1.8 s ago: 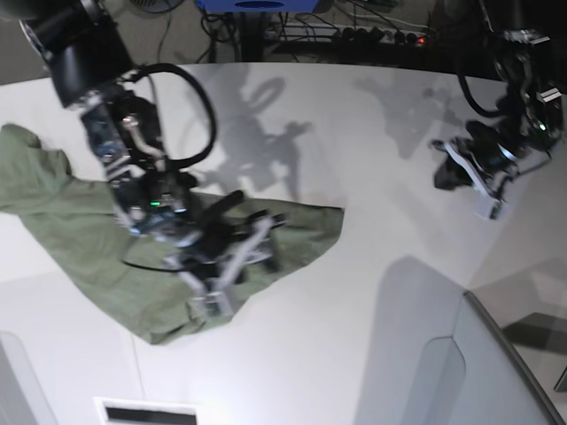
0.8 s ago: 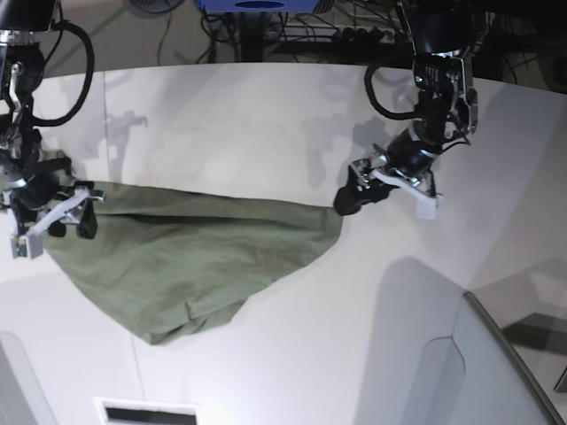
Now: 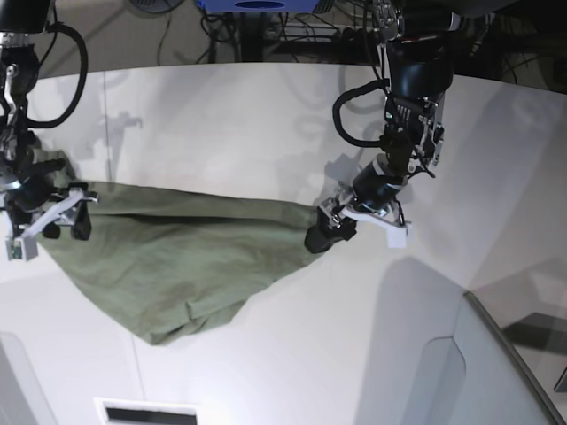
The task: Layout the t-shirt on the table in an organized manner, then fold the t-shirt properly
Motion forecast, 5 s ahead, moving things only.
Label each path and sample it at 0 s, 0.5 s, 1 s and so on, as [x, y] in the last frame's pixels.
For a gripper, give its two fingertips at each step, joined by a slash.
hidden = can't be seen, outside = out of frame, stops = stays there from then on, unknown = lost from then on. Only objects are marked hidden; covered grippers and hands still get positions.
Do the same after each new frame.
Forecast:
green t-shirt: [161, 239] [161, 239] [161, 239] [161, 239] [161, 239] [161, 239] [157, 245] [148, 270] [165, 297] [172, 333] [180, 369]
robot's left gripper: [338, 229]/[316, 246] [314, 233]/[300, 241] [307, 241]/[307, 241] [309, 242]/[309, 242] [309, 239]/[309, 240] [310, 241]/[309, 241] [293, 250]/[292, 250] [297, 313]/[296, 313] [345, 378]/[344, 378] outside outside
robot's right gripper: [92, 241]/[67, 240] [43, 245]/[20, 238] outside outside [0, 174]/outside [14, 178]/[3, 160] outside outside outside outside outside

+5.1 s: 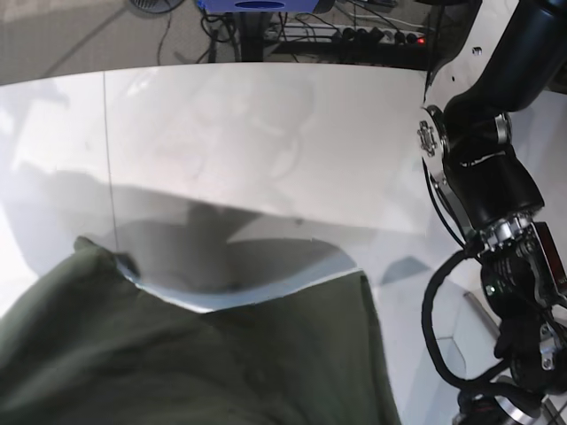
green t-shirt: [182, 376] [171, 387] [175, 375] [181, 361] [191, 377] [192, 407] [203, 350] [213, 294] [221, 271] [229, 252] [229, 251]
robot's left gripper: outside outside outside outside outside outside [368, 385]/[367, 385] [388, 282]/[387, 282] [416, 218]/[415, 218] [390, 171]/[389, 170] [397, 177]/[396, 177]
robot's right gripper: outside outside outside outside outside outside [18, 366]/[18, 366] [64, 241]/[63, 241] [60, 178]/[60, 178] [74, 138]/[74, 137] [67, 148]/[67, 148]

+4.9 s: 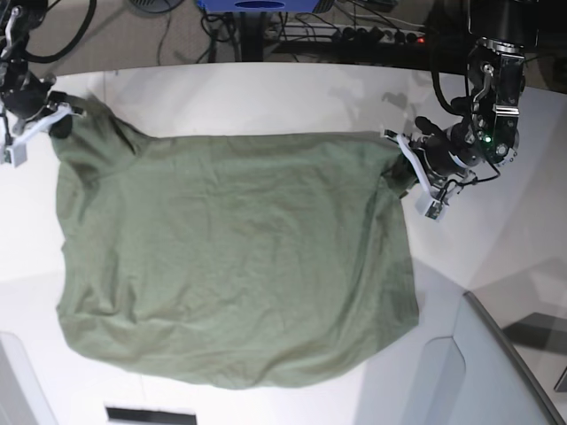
green t-shirt: [229, 251] [229, 251] [234, 250] [234, 250] [234, 250] [234, 250] [234, 250] [235, 242] [236, 238] stops
robot's left gripper: [397, 177]/[396, 177] [403, 175]/[398, 173] [493, 236]/[459, 236] [476, 213]/[476, 213] [500, 210]/[500, 210] [499, 211]/[499, 211] [499, 210]/[499, 210] [494, 199]/[494, 199] [464, 196]/[464, 196] [380, 179]/[380, 179] [394, 168]/[394, 168]
robot's right gripper: [70, 141]/[70, 141] [54, 174]/[38, 172] [108, 157]/[83, 166] [124, 140]/[124, 140] [113, 138]/[113, 138] [96, 144]/[96, 144] [130, 146]/[129, 146] [153, 114]/[153, 114] [94, 169]/[93, 169] [83, 157]/[83, 157] [52, 150]/[52, 150]

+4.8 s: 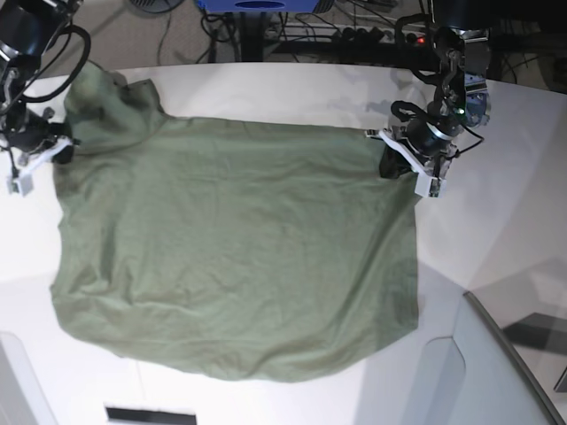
green t-shirt: [236, 237] [236, 237] [236, 237] [236, 237] [236, 237] [236, 237] [236, 237] [239, 236] [247, 228] stops
robot's left gripper: [388, 172]/[388, 172] [394, 163]/[394, 163] [437, 196]/[437, 196] [431, 236]/[431, 236] [437, 229]/[415, 242] [429, 235]/[408, 250] [413, 234]/[406, 238] [430, 237]/[429, 238] [444, 234]/[444, 234] [488, 262]/[461, 272] [429, 197]/[428, 198]
robot's right gripper: [70, 160]/[70, 160] [51, 151]/[51, 151] [110, 169]/[109, 169] [161, 159]/[161, 159] [161, 152]/[161, 152] [161, 152]/[161, 152] [152, 151]/[152, 151] [140, 152]/[140, 152] [145, 145]/[145, 145] [125, 158]/[125, 158] [102, 176]/[102, 176]

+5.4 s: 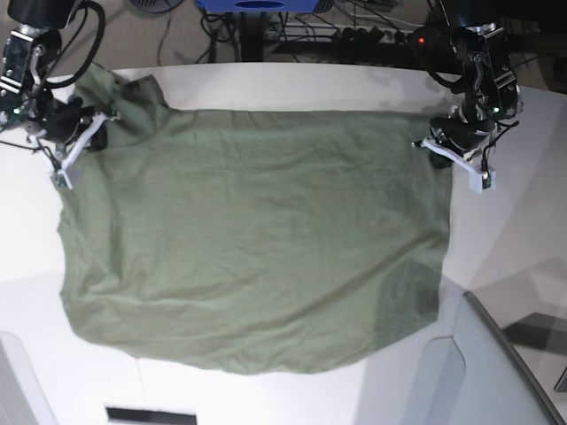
green t-shirt: [247, 228] [247, 228] [247, 228] [247, 228] [247, 228] [247, 228] [247, 228] [247, 224] [245, 205] [245, 239] [243, 243]
robot's left gripper: [438, 166]/[437, 166] [461, 197]/[460, 197] [461, 150]/[436, 152] [466, 110]/[448, 119] [439, 127]/[421, 136] [430, 137]/[430, 137] [431, 138]/[430, 138] [444, 142]/[443, 142] [446, 131]/[446, 131] [451, 188]/[451, 189] [438, 212]/[437, 212]
robot's right gripper: [109, 150]/[109, 150] [78, 180]/[77, 180] [58, 140]/[29, 127] [73, 136]/[46, 128] [83, 134]/[56, 127] [92, 134]/[64, 129] [80, 137]/[78, 137] [59, 136]/[58, 136] [58, 134]/[58, 134] [71, 197]/[70, 197] [80, 230]/[79, 230]

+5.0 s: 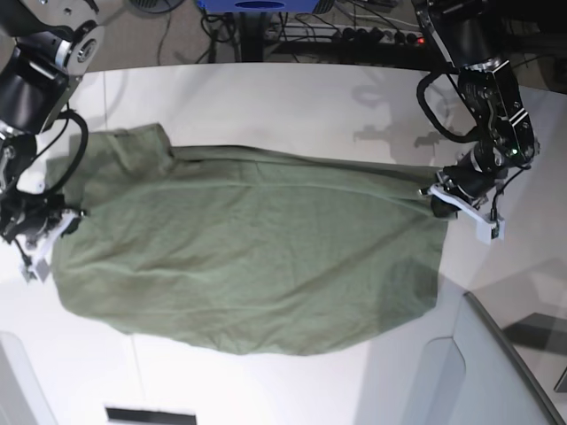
green t-shirt: [243, 243] [243, 248] [243, 251] [243, 251] [244, 251] [245, 251] [245, 251] [245, 251] [245, 251] [251, 226] [257, 200]
robot's left gripper: [438, 212]/[437, 212] [420, 221]/[419, 221] [434, 218]/[433, 219] [453, 227]/[438, 233] [490, 177]/[459, 191] [467, 160]/[443, 179] [451, 183]/[427, 203] [444, 189]/[421, 209] [420, 201]/[419, 202] [434, 181]/[433, 182] [443, 152]/[442, 153]
robot's right gripper: [80, 230]/[79, 230] [90, 243]/[89, 243] [92, 258]/[91, 258] [87, 276]/[70, 275] [37, 208]/[15, 199] [57, 166]/[42, 154] [68, 194]/[55, 180] [71, 200]/[59, 186] [64, 194]/[63, 193] [58, 156]/[57, 155] [61, 127]/[60, 126]

